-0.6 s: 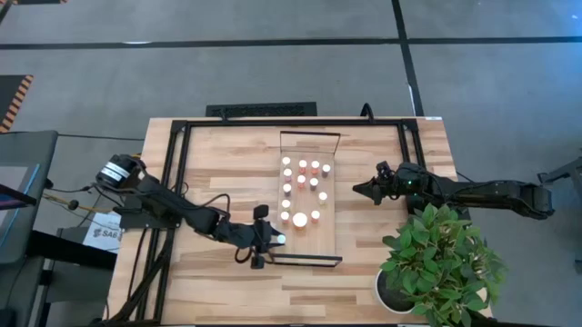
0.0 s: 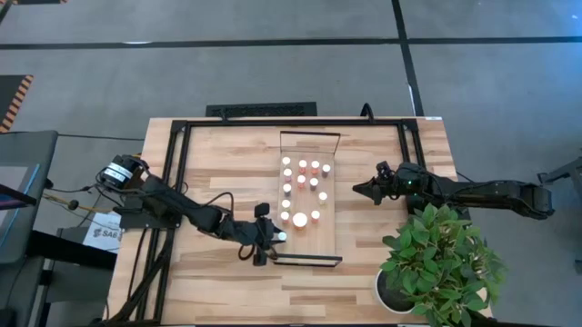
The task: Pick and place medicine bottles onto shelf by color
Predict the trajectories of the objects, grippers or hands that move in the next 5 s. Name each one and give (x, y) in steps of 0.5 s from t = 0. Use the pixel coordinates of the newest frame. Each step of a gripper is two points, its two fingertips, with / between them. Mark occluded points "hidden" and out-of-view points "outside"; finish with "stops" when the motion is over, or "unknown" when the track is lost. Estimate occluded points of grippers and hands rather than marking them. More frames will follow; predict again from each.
robot's left gripper: (285, 234)/(285, 240) (285, 232)/(285, 240) (284, 227)/(285, 239) (257, 203)/(256, 216) (219, 182)/(220, 194) (223, 186)/(221, 197) (227, 186)/(228, 197) (219, 172)/(220, 182) (220, 169)/(222, 178) (225, 170)/(226, 179) (217, 154)/(222, 162)

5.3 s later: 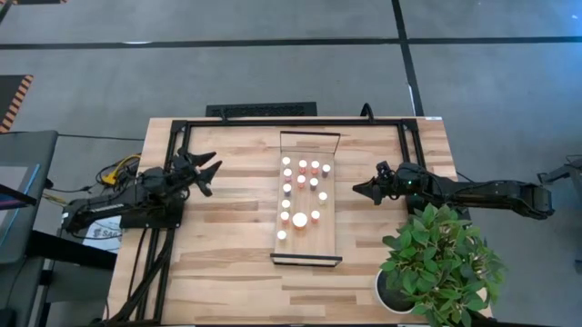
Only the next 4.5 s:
robot's right gripper: (351, 190)/(352, 188) (352, 189)/(352, 188) (362, 178)/(362, 175) (377, 155)/(379, 150) (376, 152)/(378, 147) (368, 159)/(370, 155) stops

